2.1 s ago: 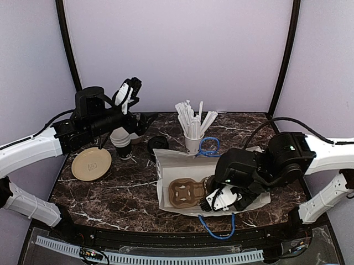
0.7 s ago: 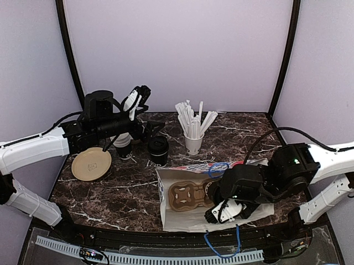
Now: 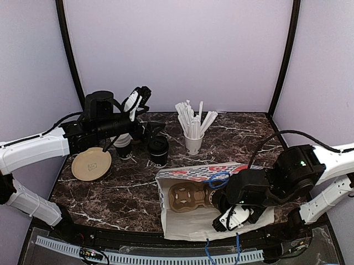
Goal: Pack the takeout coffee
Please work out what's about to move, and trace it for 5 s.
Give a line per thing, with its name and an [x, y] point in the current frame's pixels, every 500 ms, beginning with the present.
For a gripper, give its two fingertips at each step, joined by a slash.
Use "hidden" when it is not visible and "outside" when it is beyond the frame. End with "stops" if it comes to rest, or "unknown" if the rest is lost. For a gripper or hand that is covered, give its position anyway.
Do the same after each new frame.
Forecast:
checkered paper bag with blue handles: [215, 201] [215, 199] [214, 195] [212, 186] [208, 172] [206, 166] [206, 165] [206, 164] [205, 164] [206, 165] [207, 167]
brown cardboard cup carrier: [198, 196] [198, 195] [198, 195] [199, 191] [200, 186] hidden hidden hidden hidden hidden hidden
black lidded coffee cup with white lettering: [222, 198] [218, 194] [218, 192] hidden hidden hidden hidden hidden hidden hidden hidden
robot's right gripper: [240, 210]/[224, 191] [233, 206]/[220, 186] [232, 203]/[220, 183] [231, 202]/[219, 182] [221, 191]/[212, 169] [218, 182]/[213, 163] [218, 183]/[214, 164] [215, 180]/[212, 162] [214, 180]/[211, 161] [214, 181]/[211, 162] [213, 176]/[208, 152]

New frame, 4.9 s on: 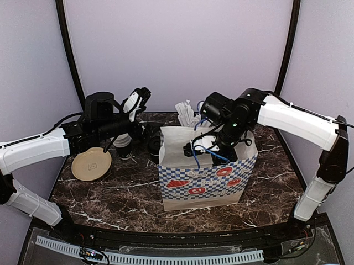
checkered paper bag with blue handles: [207, 167] [207, 167] [207, 167] [208, 171] [211, 183] [214, 195] [214, 202] [214, 191] [213, 186] [211, 191] [209, 197]
robot's left gripper: [145, 108]/[162, 125] [141, 106]/[158, 123] [139, 105]/[157, 122] [137, 103]/[155, 119] [135, 102]/[153, 119] [135, 104]/[153, 121] [135, 105]/[152, 122] [139, 103]/[154, 121] [155, 121]/[161, 163] [193, 167]/[186, 197] [221, 190]/[204, 215]
robot's right gripper: [214, 177]/[208, 153] [212, 161]/[208, 135] [221, 126]/[222, 105] [212, 130]/[212, 124] [217, 150]/[217, 150] [219, 186]/[219, 185] [222, 193]/[221, 192] [220, 171]/[219, 171] [218, 161]/[218, 160] [214, 162]/[214, 161] [213, 166]/[213, 165]

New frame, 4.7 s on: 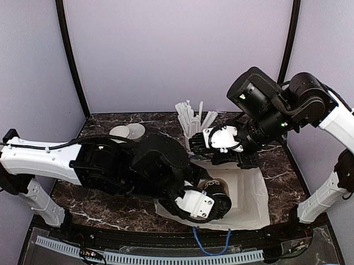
checkered paper bag with blue handles: [210, 193] [208, 200] [211, 201] [206, 197] [207, 194] [207, 195] [201, 190] [200, 192] stops
black lidded coffee cup with white lettering: [216, 198] [216, 203] hidden hidden hidden [207, 200] [201, 204] [198, 205] [202, 206] [206, 204] [210, 200]
robot's left gripper: [211, 178]/[200, 205] [226, 193]/[207, 216] [230, 191]/[211, 213] [224, 189]/[210, 206] [222, 188]/[212, 202] [224, 183]/[217, 200] [221, 182]/[210, 210] [213, 193]/[201, 215] [210, 201]/[205, 212] [210, 190]/[206, 201] [199, 190]/[187, 216]
robot's right gripper: [214, 163]/[214, 162] [215, 170]/[214, 169] [217, 168]/[217, 167] [217, 168]/[217, 167] [220, 161]/[220, 160] [219, 162]/[219, 162] [220, 165]/[220, 164] [219, 170]/[219, 170] [219, 166]/[218, 166] [216, 162]/[216, 162] [213, 165]/[213, 165]

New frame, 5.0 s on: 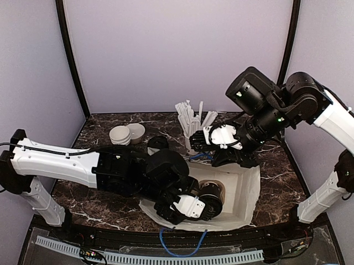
checkered paper bag with blue handles: [201, 192] [199, 199] [199, 200] [200, 195] [206, 185] [211, 172] [213, 155] [213, 152] stops
brown cardboard cup carrier: [195, 194] [197, 193] [199, 190] [201, 185] hidden hidden hidden hidden hidden hidden hidden
black lidded coffee cup with white lettering: [210, 200] [213, 201] [218, 197] [222, 189] [225, 187] [215, 167] [192, 127] [172, 157] [178, 195] [181, 198] [184, 203]
robot's left gripper: [199, 190]/[187, 216] [211, 189]/[195, 213] [224, 194]/[206, 213] [228, 186]/[214, 204] [232, 178]/[221, 205] [226, 157]/[219, 193] [193, 110]/[197, 149] [165, 137]/[164, 170] [178, 195]/[177, 216] [181, 190]/[179, 208] [182, 191]/[181, 209]
robot's right gripper: [213, 165]/[213, 165] [209, 175]/[209, 174] [208, 174]/[207, 173] [209, 170]/[209, 169] [219, 160]/[219, 159] [227, 146]/[227, 145] [228, 128]/[229, 119] [232, 105]/[234, 90] [222, 145]/[215, 125] [214, 182]/[204, 168] [208, 198]/[198, 185]

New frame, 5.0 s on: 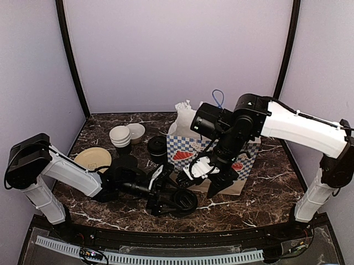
checkered paper bag with blue handles: [213, 152] [213, 152] [213, 152] [213, 152] [213, 152] [213, 152] [213, 152] [213, 152] [213, 152] [213, 152] [213, 160]
black lidded coffee cup with white lettering: [184, 203] [183, 205] [181, 205] [181, 205] [180, 204] [180, 203] [188, 140] [203, 97] [214, 87] [224, 122] [221, 170]
robot's left gripper: [182, 191]/[181, 209] [178, 184]/[177, 204] [148, 159]/[158, 180] [139, 154]/[152, 173] [136, 153]/[150, 172] [135, 146]/[149, 166] [145, 95]/[166, 110] [156, 84]/[175, 95] [177, 97]/[193, 108] [170, 104]/[185, 116] [147, 90]/[165, 101]
robot's right gripper: [208, 198]/[198, 185] [198, 202]/[187, 185] [191, 205]/[180, 187] [188, 209]/[178, 190] [186, 211]/[175, 192] [187, 210]/[177, 193] [189, 152]/[178, 127] [218, 102]/[215, 78] [227, 90]/[227, 66] [227, 127]/[228, 109] [226, 178]/[217, 156]

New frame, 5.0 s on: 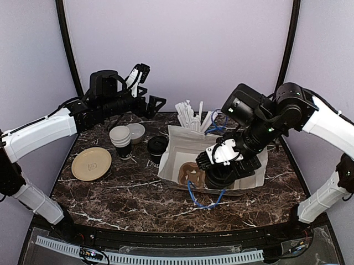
checkered paper bag with blue handles: [213, 161] [209, 191] [213, 179] [218, 188] [218, 184] [218, 182] [216, 178] [215, 176] [215, 172] [215, 169] [214, 168]
black lidded coffee cup with white lettering: [220, 174] [232, 188] [230, 181] [233, 176] [226, 172] [222, 174] [221, 170] [220, 169] [222, 169] [221, 168] [219, 164]
robot's left gripper: [147, 91]/[165, 101] [149, 96]/[166, 106] [170, 121]/[181, 133] [184, 137]/[190, 152] [183, 137]/[190, 152] [182, 137]/[190, 152] [179, 135]/[188, 149] [174, 130]/[183, 141] [174, 131]/[183, 142] [175, 132]/[184, 143] [177, 135]/[184, 146]
robot's right gripper: [226, 180]/[217, 159] [238, 208]/[225, 188] [237, 191]/[227, 171] [240, 187]/[233, 168] [231, 182]/[225, 163] [227, 185]/[222, 166] [225, 181]/[220, 163] [224, 179]/[219, 160] [225, 180]/[220, 162] [223, 179]/[219, 161] [222, 175]/[219, 157]

